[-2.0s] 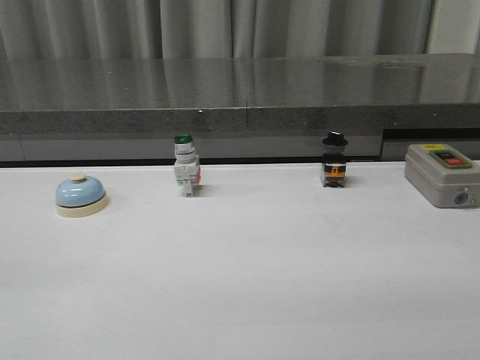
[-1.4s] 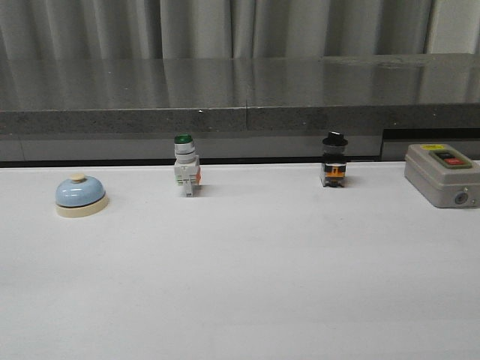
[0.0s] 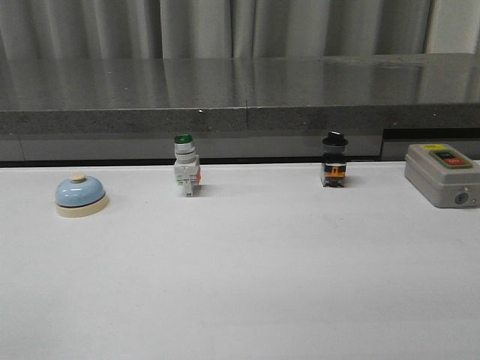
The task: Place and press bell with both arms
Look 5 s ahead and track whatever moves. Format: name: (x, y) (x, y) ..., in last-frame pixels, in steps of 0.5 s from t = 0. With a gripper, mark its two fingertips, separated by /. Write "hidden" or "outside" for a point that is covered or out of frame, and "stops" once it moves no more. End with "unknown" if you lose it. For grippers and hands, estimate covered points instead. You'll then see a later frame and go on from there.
blue bell with cream base: (81, 196) (81, 196) (81, 196) (80, 196) (80, 195) (79, 194) (85, 159) (159, 132) (233, 130) (257, 172) (255, 211)
robot's left gripper: outside outside (14, 93)/(65, 90) (56, 163)/(101, 160) (61, 201)/(105, 199) (69, 201)/(102, 200) (78, 170)/(108, 168) (148, 138)/(177, 140) (223, 134)/(255, 138) (248, 184)/(280, 191) (242, 208)/(279, 218)

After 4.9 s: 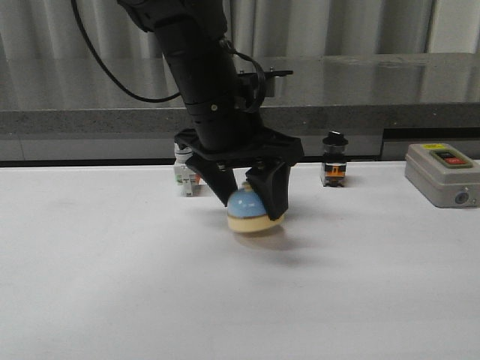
blue bell with cream base: (255, 209) (255, 220) (254, 227) stops
robot's left gripper: (242, 207)/(280, 217) (260, 180)/(268, 182) (218, 82)/(218, 82) (14, 7)/(14, 7) outside outside outside outside outside stops

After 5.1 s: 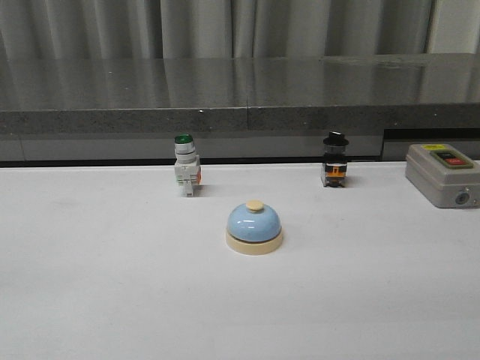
robot's right gripper: outside outside outside (330, 66)/(330, 66) (256, 157)/(256, 157) (252, 212)/(252, 212) (283, 131)/(283, 131) (448, 98)/(448, 98) outside outside outside

